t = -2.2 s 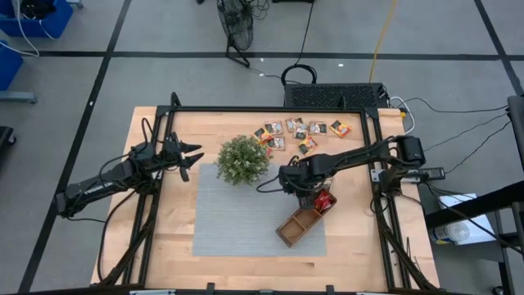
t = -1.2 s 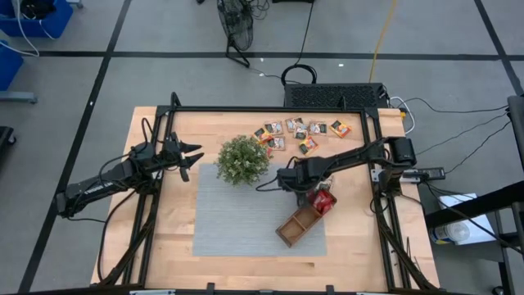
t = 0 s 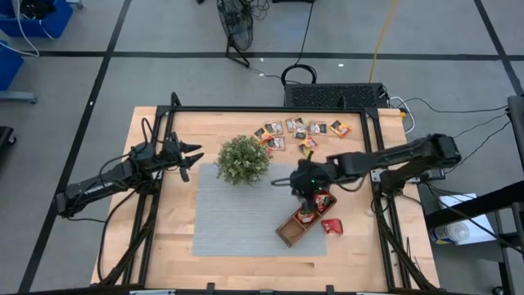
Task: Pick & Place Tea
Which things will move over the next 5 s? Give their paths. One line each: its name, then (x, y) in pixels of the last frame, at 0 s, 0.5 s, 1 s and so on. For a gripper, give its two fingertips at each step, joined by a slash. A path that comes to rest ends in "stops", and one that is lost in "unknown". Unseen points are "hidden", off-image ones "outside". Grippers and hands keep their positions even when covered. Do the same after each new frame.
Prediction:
red tea packet: (305, 216) (305, 216) (306, 216) (306, 216) hidden (318, 201) (318, 201) (318, 201) (319, 202) (321, 204) (322, 207)
robot's right gripper: (291, 195)/(291, 194) (305, 217)/(303, 206) (309, 221)/(306, 212) (307, 216)/(307, 216) (310, 210)/(310, 210) (320, 200)/(320, 200) (318, 204)/(318, 204) (318, 210)/(317, 205) (315, 210)/(313, 203) (314, 198)/(313, 191) (316, 204)/(314, 198)

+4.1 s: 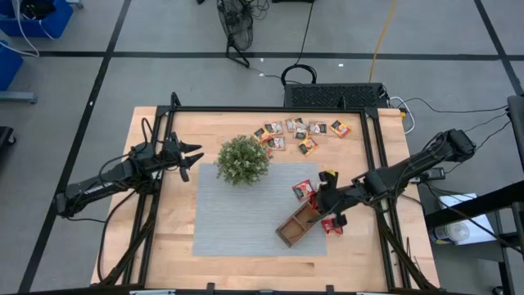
robot's right gripper: (315, 205)/(314, 198) (315, 201)/(313, 194) (316, 204)/(315, 199) (314, 202)/(314, 202) (312, 203)/(312, 203) (317, 201)/(317, 201) (318, 197)/(318, 197) (317, 197)/(317, 194) (317, 200)/(316, 191) (324, 214)/(324, 214) (326, 208)/(326, 208)

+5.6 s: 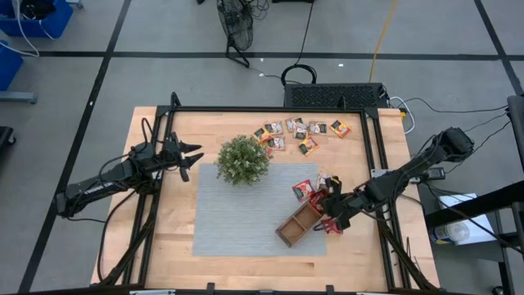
red tea packet: (332, 226) (332, 226) (332, 226) (333, 230) (333, 237) (321, 207) (321, 202) stops
robot's right gripper: (320, 204)/(320, 204) (321, 222)/(321, 221) (335, 235)/(334, 224) (336, 240)/(335, 233) (336, 241)/(336, 241) (323, 209)/(323, 209) (324, 202)/(324, 201) (323, 206)/(323, 200) stops

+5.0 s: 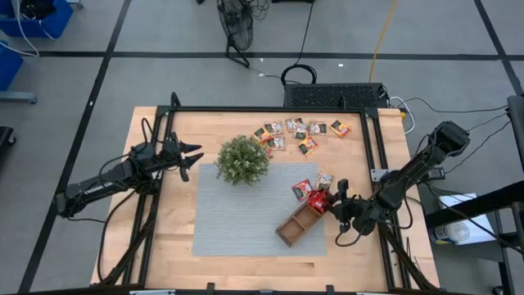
robot's right gripper: (322, 207)/(322, 201) (320, 210)/(319, 203) (319, 211)/(319, 203) (320, 205)/(320, 198) (322, 203)/(322, 197) (322, 201)/(321, 197) (324, 200)/(324, 194) (321, 208)/(320, 196) (321, 208)/(321, 197) (320, 210)/(320, 197) (311, 221)/(310, 208)

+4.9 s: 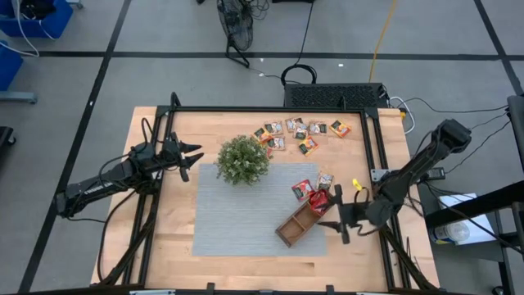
robot's right gripper: (315, 222)/(313, 209) (308, 227)/(308, 216) (315, 216)/(315, 216) (324, 209)/(324, 209) (326, 206)/(326, 206) (333, 205)/(333, 205) (335, 203)/(335, 203) (333, 198)/(333, 198) (327, 200)/(327, 200) stops

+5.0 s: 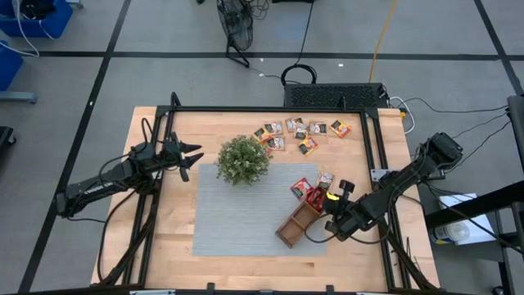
red tea packet: (318, 198) (318, 198) (318, 198) (319, 198) (324, 206) (333, 220) (337, 222) (337, 222) (337, 222) (336, 223) (330, 226)
robot's right gripper: (326, 200)/(326, 200) (327, 199)/(327, 199) (318, 198)/(318, 198) (296, 175)/(296, 175) (301, 192)/(298, 178) (300, 190)/(297, 177) (307, 208)/(306, 194) (337, 220)/(341, 207) (343, 226)/(346, 213) (338, 224)/(340, 211) (337, 230)/(337, 229)

